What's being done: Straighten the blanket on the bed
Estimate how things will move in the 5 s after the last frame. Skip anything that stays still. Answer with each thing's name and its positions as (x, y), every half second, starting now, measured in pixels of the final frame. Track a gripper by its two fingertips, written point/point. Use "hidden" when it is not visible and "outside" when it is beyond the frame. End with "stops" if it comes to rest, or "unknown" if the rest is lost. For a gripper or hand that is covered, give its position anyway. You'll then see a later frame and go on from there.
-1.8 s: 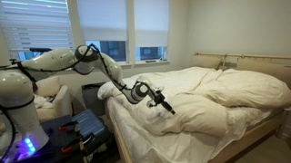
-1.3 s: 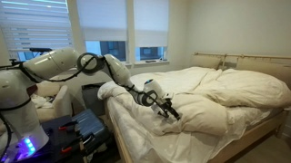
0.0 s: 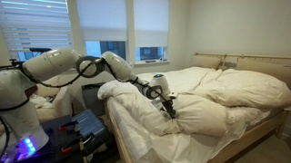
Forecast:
cream white blanket: (194, 97) (194, 97) (194, 97) (193, 98) (192, 99) (190, 104) stops
gripper: (173, 118)/(173, 118) (169, 111)/(168, 111) (161, 106)/(160, 106) (155, 105)/(154, 105) (148, 105)/(147, 104) (142, 103)/(141, 103) (156, 93)/(150, 94) (162, 87)/(152, 90) (162, 92)/(155, 91) (159, 98)/(156, 95) (156, 107)/(155, 104)

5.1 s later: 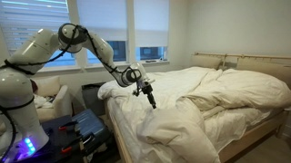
gripper: (156, 108)/(155, 104) (154, 114)/(155, 110) (154, 119)/(155, 115) (154, 126)/(156, 121) (157, 129)/(158, 127) (157, 130)/(157, 130) (153, 125)/(153, 125) (145, 116)/(145, 116) (139, 116)/(138, 116) (135, 119)/(135, 118) (133, 118)/(133, 118)

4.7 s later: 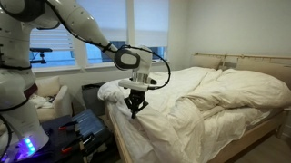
gripper: (134, 118)/(134, 118) (136, 118)/(131, 117) (145, 115)/(131, 112) (161, 104)/(147, 104) (164, 100)/(155, 99) (171, 106)/(164, 104) (176, 110)/(170, 108) (180, 113)/(175, 111) (181, 115)/(176, 113) (179, 119)/(172, 115) (178, 121)/(171, 115)

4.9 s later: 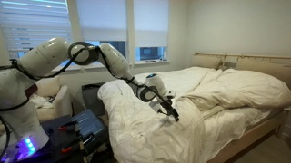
cream white blanket: (183, 108) (183, 108) (183, 108) (184, 108) (184, 109) (185, 110) (187, 112) (188, 113) stops
gripper: (178, 120)/(171, 115) (178, 122)/(174, 118) (178, 122)/(177, 121) (179, 122)/(179, 122) (179, 123)/(178, 123) (175, 127)/(175, 127) (174, 136)/(173, 136) (170, 144)/(169, 145) (164, 148)/(160, 150) (168, 126)/(162, 128) (169, 114)/(163, 115)

